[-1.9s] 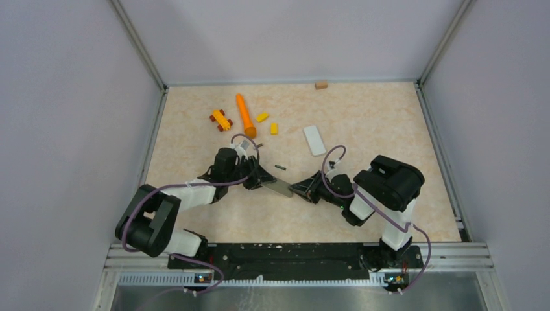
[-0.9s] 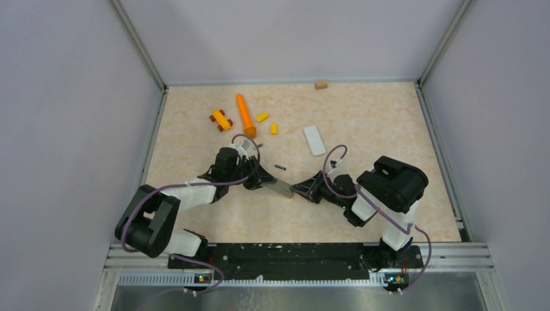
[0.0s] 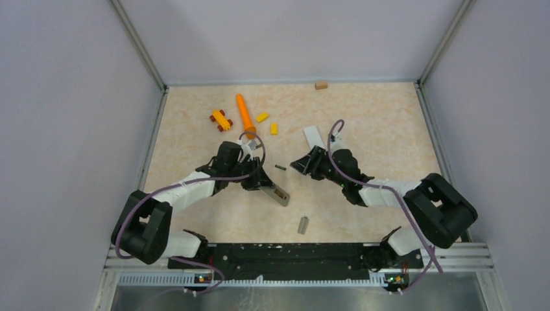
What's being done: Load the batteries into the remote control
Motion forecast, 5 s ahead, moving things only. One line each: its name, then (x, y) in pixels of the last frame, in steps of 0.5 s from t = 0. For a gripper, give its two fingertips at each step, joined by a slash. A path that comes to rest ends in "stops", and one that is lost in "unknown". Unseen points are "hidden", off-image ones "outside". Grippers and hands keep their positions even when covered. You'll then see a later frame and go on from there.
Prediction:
grey remote control: (275, 192) (274, 188) (278, 182) (275, 169) (273, 148) (273, 149) (249, 149) (231, 155) (219, 158) (213, 153) (211, 152)
robot's left gripper: (270, 187)/(274, 186) (274, 176)/(278, 176) (276, 177)/(277, 179) (275, 165)/(279, 171) (274, 144)/(275, 145) (274, 141)/(274, 141) (246, 137)/(250, 136) (223, 145)/(228, 144) (211, 149)/(217, 147) (204, 144)/(210, 141) (203, 143)/(209, 141)
robot's right gripper: (292, 163)/(300, 166) (288, 189)/(296, 180) (284, 201)/(283, 193) (275, 190)/(274, 187) (270, 172)/(269, 170) (269, 173)/(269, 172) (275, 164)/(284, 159) (280, 162)/(287, 157) (264, 156)/(271, 150) (257, 154)/(261, 143) (256, 153)/(257, 148)

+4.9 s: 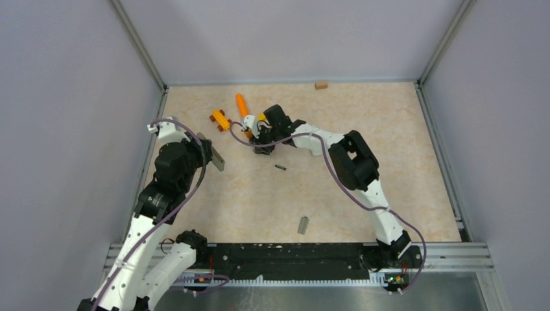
grey remote control: (211, 152) (211, 152) (214, 153) (241, 150) (261, 148) (265, 152) stops
small dark battery: hidden hidden hidden (274, 134) (272, 139) (267, 151) (266, 151) (267, 153) (267, 154) stops
robot's left gripper: (203, 143)/(209, 141) (203, 143)/(209, 141) (205, 144)/(211, 141) (239, 139)/(243, 138) (257, 135)/(259, 135) (261, 140)/(263, 138) (261, 138)/(262, 136) (261, 141)/(262, 138) stops
robot's right gripper: (255, 153)/(257, 147) (254, 151)/(256, 146) (258, 151)/(259, 151) (275, 131)/(275, 131) (271, 142)/(271, 141) (266, 145)/(267, 145) (266, 146)/(267, 145) (266, 151)/(269, 148) (266, 154)/(281, 147) (274, 153)/(285, 165) (265, 149)/(270, 167)

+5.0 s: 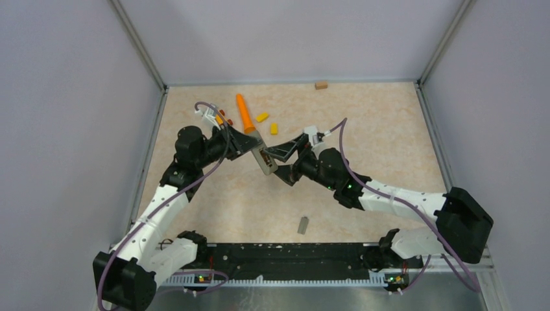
grey remote control: (262, 153) (264, 154) (267, 154) (267, 154) (267, 154) (268, 156) (269, 159) (269, 160) stops
small dark battery: (266, 157) (266, 158) (269, 159) (269, 160) (269, 160) (271, 162) (271, 165) (271, 166) stops
robot's left gripper: (258, 142)/(261, 140) (261, 143)/(263, 141) (264, 142)/(266, 142) (265, 141)/(266, 141) (265, 142)/(266, 141) (265, 143)/(267, 143) (267, 146)/(269, 145) (268, 147)/(269, 146) (268, 148)/(269, 147) (268, 147)/(269, 145) (268, 151)/(269, 150)
robot's right gripper: (265, 149)/(270, 167) (262, 150)/(265, 166) (264, 149)/(264, 164) (265, 153)/(264, 163) (265, 155)/(265, 163) (268, 153)/(266, 165) (268, 151)/(266, 162) (267, 153)/(265, 159) (268, 157)/(267, 161) (269, 160)/(267, 166) (273, 161)/(275, 161)

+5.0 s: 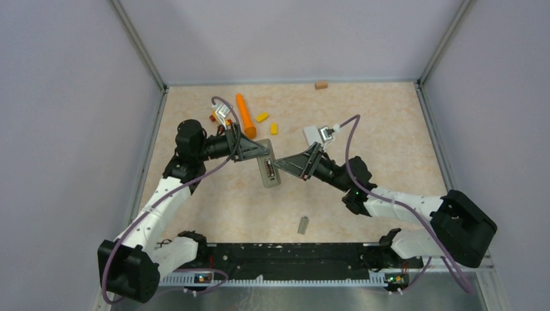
grey remote control: (267, 163) (266, 165) (266, 165) (257, 161) (246, 156) (242, 154) (240, 152) (245, 152) (257, 153) (274, 155) (288, 157)
small dark battery: (269, 169) (268, 171) (267, 171) (259, 166) (249, 161) (246, 159) (245, 157) (249, 157) (260, 160) (276, 161) (290, 163)
small dark battery: hidden hidden hidden (280, 168) (280, 168) (280, 168) (280, 168) (281, 163) (284, 153) (288, 154) (294, 159)
robot's left gripper: (268, 150)/(269, 150) (267, 152)/(268, 153) (266, 152)/(267, 152) (259, 151)/(262, 151) (241, 147)/(245, 147) (239, 145)/(243, 146) (236, 141)/(240, 142) (237, 141)/(241, 142) (254, 144)/(256, 145) (269, 143)/(270, 143) (289, 149)/(289, 147)
robot's right gripper: (274, 160)/(275, 161) (268, 162)/(273, 159) (267, 162)/(272, 158) (278, 163)/(289, 154) (281, 169)/(293, 161) (277, 166)/(284, 159) (280, 169)/(282, 167) (284, 161)/(285, 160) (286, 148)/(287, 148) (288, 156)/(289, 155) (295, 161)/(296, 160)

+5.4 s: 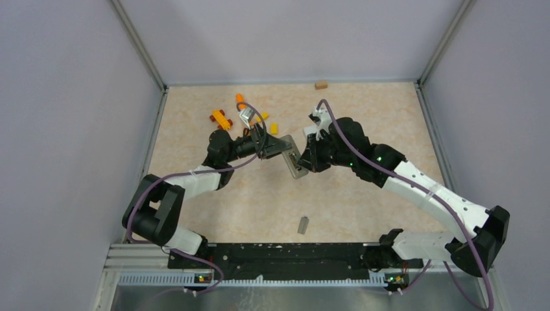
grey remote control: (294, 156) (294, 156) (294, 153) (291, 140) (289, 133) (289, 132) (288, 132) (289, 135) stops
small dark battery: (295, 162) (295, 161) (296, 159) (293, 144) (290, 137) (290, 136) (289, 136) (290, 138) (290, 139) stops
small dark battery: (298, 162) (298, 160) (298, 158) (296, 142) (293, 136) (292, 135) (291, 134) (292, 137) (292, 138) stops
robot's left gripper: (291, 146)/(291, 144) (291, 145)/(291, 143) (291, 144)/(291, 142) (286, 128)/(284, 125) (284, 122)/(281, 118) (284, 123)/(281, 119) (284, 121)/(282, 118) (285, 124)/(283, 121) stops
robot's right gripper: (298, 162)/(299, 162) (293, 163)/(298, 161) (293, 155)/(299, 153) (310, 140)/(321, 138) (297, 137)/(306, 138) (291, 139)/(297, 140) (286, 139)/(290, 140) (286, 141)/(295, 143) stops

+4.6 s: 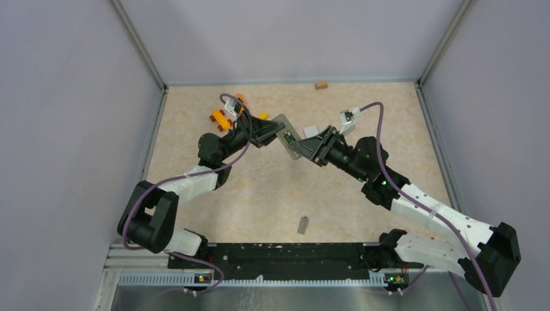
grey remote control: (288, 137) (287, 139) (282, 144) (279, 144) (270, 145) (257, 149) (246, 152) (241, 156) (237, 160) stops
grey battery cover: (303, 225) (303, 225) (303, 225) (303, 225) (303, 225) (303, 225) (303, 225) (304, 225) (306, 221) (310, 207) (308, 200)
small dark battery: (290, 141) (289, 143) (284, 150) (281, 150) (273, 151) (260, 154) (251, 157) (246, 161) (242, 166) stops
small dark battery: (292, 140) (291, 143) (286, 149) (284, 149) (275, 150) (262, 153) (252, 155) (248, 159) (244, 164) stops
robot's left gripper: (286, 126)/(284, 123) (285, 127)/(284, 126) (280, 132)/(280, 132) (279, 132)/(279, 132) (276, 132)/(276, 132) (252, 133)/(254, 132) (240, 142)/(243, 141) (234, 146)/(238, 145) (231, 152)/(234, 151) stops
robot's right gripper: (290, 143)/(293, 145) (287, 143)/(296, 147) (289, 152)/(296, 149) (283, 151)/(287, 149) (281, 152)/(292, 148) (297, 167)/(314, 162) (298, 214)/(320, 209) (295, 220)/(313, 221) (305, 222)/(310, 223) (312, 200)/(316, 204) (306, 185)/(320, 198)

